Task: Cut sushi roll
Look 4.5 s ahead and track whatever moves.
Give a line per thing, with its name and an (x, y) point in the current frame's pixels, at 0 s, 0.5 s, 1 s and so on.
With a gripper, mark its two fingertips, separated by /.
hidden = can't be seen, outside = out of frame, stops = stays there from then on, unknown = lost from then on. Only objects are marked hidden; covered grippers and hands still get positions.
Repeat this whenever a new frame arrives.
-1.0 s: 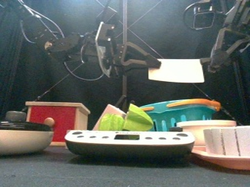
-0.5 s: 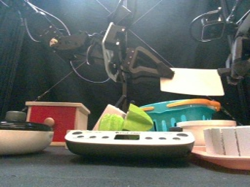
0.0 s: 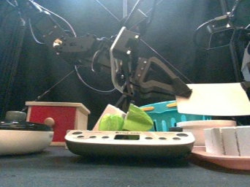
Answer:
toy cleaver with white blade: (218, 98) (220, 107) (224, 113) (229, 118) (233, 123) (234, 134) (226, 130) (218, 126) (216, 113) (220, 104)
white toy sushi roll: (230, 141) (230, 142) (231, 142) (232, 142) (234, 142) (235, 142) (230, 142) (225, 141) stops
pink plate: (236, 157) (236, 157) (236, 157) (236, 157) (236, 157) (236, 157) (232, 157) (228, 157) stops
black and white toy stove: (130, 144) (130, 144) (130, 144) (130, 144) (130, 144) (130, 144) (125, 144) (120, 143) stops
bumpy green toy vegetable piece: (111, 123) (111, 123) (111, 123) (111, 123) (111, 123) (111, 123) (108, 123) (105, 123) stops
green toy starfruit half: (137, 119) (137, 119) (137, 119) (137, 119) (137, 119) (136, 119) (134, 120) (131, 120) stops
left gripper: (191, 93)/(189, 95) (193, 101)/(191, 104) (196, 108)/(193, 110) (200, 112)/(198, 114) (204, 116)/(202, 119) (206, 128)/(203, 130) (199, 126)/(197, 128) (193, 124)/(190, 126) (191, 113)/(189, 115) (195, 104)/(192, 106)
right gripper: (249, 98)/(249, 99) (249, 106)/(249, 107) (249, 112)/(249, 113) (249, 118)/(249, 118) (249, 123)/(249, 124) (249, 130)/(249, 131) (249, 126)/(249, 127) (249, 121)/(249, 122) (249, 107)/(249, 108) (249, 95)/(249, 96)

